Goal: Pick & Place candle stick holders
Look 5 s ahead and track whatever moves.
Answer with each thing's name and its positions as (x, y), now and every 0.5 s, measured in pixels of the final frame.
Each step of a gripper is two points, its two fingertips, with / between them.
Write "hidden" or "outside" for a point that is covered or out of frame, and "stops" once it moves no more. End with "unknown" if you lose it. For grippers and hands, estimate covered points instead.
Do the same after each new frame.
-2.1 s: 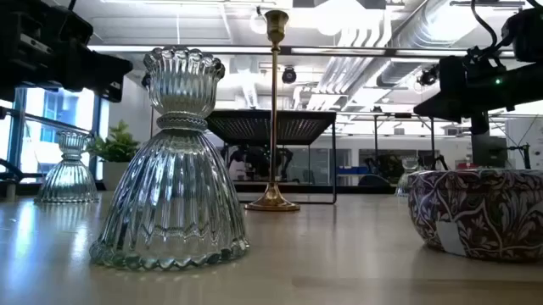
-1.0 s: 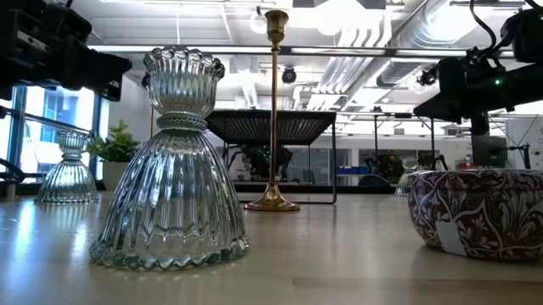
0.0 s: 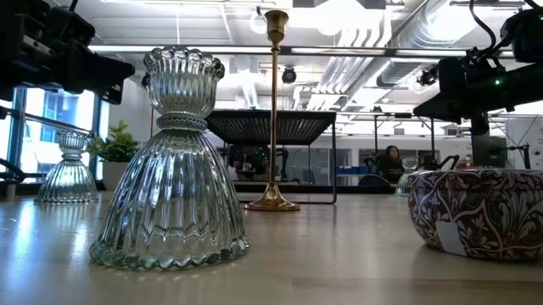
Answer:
slender brass candlestick: (152, 145) (152, 145) (152, 145) (152, 145) (152, 145) (152, 145) (152, 145) (153, 145) (154, 145) (158, 127) (165, 82)
robot's left gripper: (132, 72)/(132, 72) (133, 69)/(133, 69) (131, 61)/(131, 61) (155, 94)/(155, 94) (154, 111)/(154, 111) (137, 118)/(141, 116) (147, 117)/(157, 113) (160, 110)/(166, 108) (164, 109)/(165, 109) (165, 101)/(166, 100) (175, 53)/(175, 52)

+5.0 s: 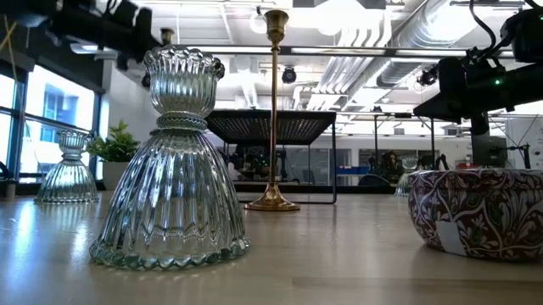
slender brass candlestick: (165, 82) (207, 57) (241, 78) (243, 84) stops
robot's left gripper: (175, 53)/(175, 52) (226, 29)/(227, 29) (250, 57)/(251, 57) (252, 65)/(253, 65) stops

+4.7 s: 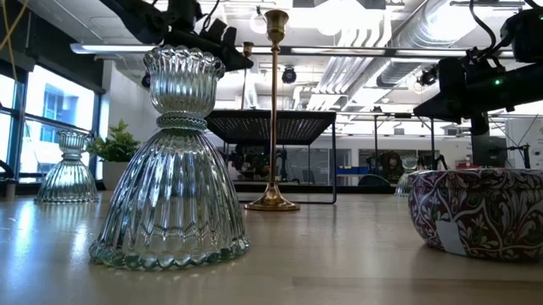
tall brass candlestick: (273, 111) (273, 111) (273, 111) (273, 111) (273, 111) (273, 111) (273, 111) (273, 111) (264, 69) (251, 32) (242, 49)
robot's left gripper: (252, 65)/(253, 64) (252, 68)/(256, 63) (233, 74)/(237, 70) (223, 95)/(223, 95) (208, 86)/(208, 86) (229, 59)/(228, 55) (275, 72)/(278, 50) (288, 57)/(293, 45) (288, 10)/(288, 7) outside (249, 11)/(250, 9)

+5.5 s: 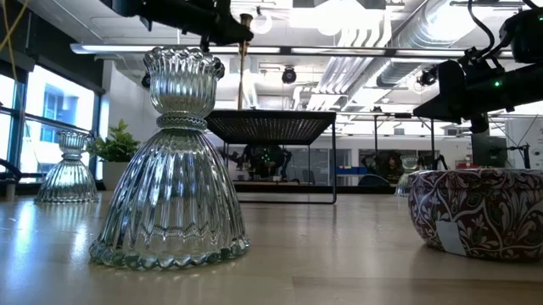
robot's left gripper: (252, 37)/(253, 35) (251, 46)/(252, 45) (251, 48)/(253, 47) (251, 47)/(253, 45) (251, 48)/(252, 46) (246, 47)/(252, 42) (234, 39)/(240, 33) (216, 48)/(215, 48) (204, 77)/(204, 76) (204, 77)/(204, 76) (202, 83)/(202, 82)
robot's right gripper: (414, 114)/(414, 114) (414, 114)/(414, 114) (414, 114)/(414, 114) (414, 114)/(414, 114) (414, 114)/(414, 114) (414, 114)/(414, 114) (414, 114)/(414, 114) (407, 80)/(407, 80) (443, 77)/(443, 77) outside outside

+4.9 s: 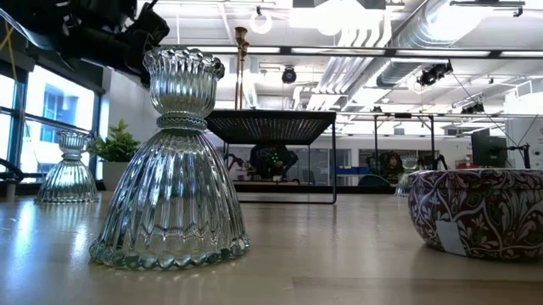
short brass candlestick: hidden hidden hidden hidden hidden hidden (326, 106) (252, 130) (257, 136) (260, 140) (260, 140)
robot's left gripper: (203, 82)/(202, 81) (202, 84)/(202, 83) (201, 86)/(201, 85) (200, 88)/(200, 87) (200, 88)/(200, 87) (200, 88)/(200, 87) (200, 88)/(200, 87) (200, 88)/(200, 87) (200, 88)/(200, 87) (197, 94)/(197, 93) (193, 65)/(193, 65)
robot's right gripper: outside outside outside outside outside outside (306, 47)/(301, 59) (260, 84)/(256, 92) (255, 81)/(250, 91) (273, 13)/(266, 25) (311, 21)/(310, 22)

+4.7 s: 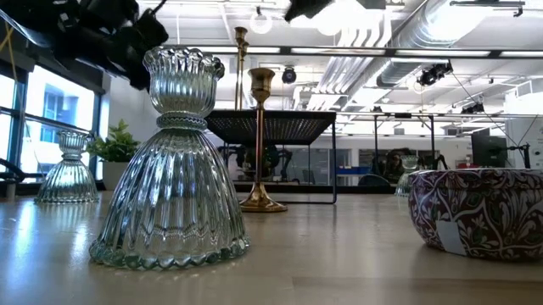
short brass candlestick: (260, 140) (260, 140) (260, 140) (260, 140) (256, 127) (236, 61) (225, 31) (229, 57) (232, 83) stops
robot's left gripper: (195, 89)/(194, 87) (197, 78)/(197, 78) (246, 108)/(246, 95) (268, 116)/(277, 99) (274, 103)/(277, 97) (256, 7)/outside outside (243, 51)/(246, 46) (243, 62)/(247, 57) (242, 65)/(246, 60) (239, 66)/(246, 57)
robot's right gripper: (290, 18)/(288, 20) (322, 14)/(322, 15) stops

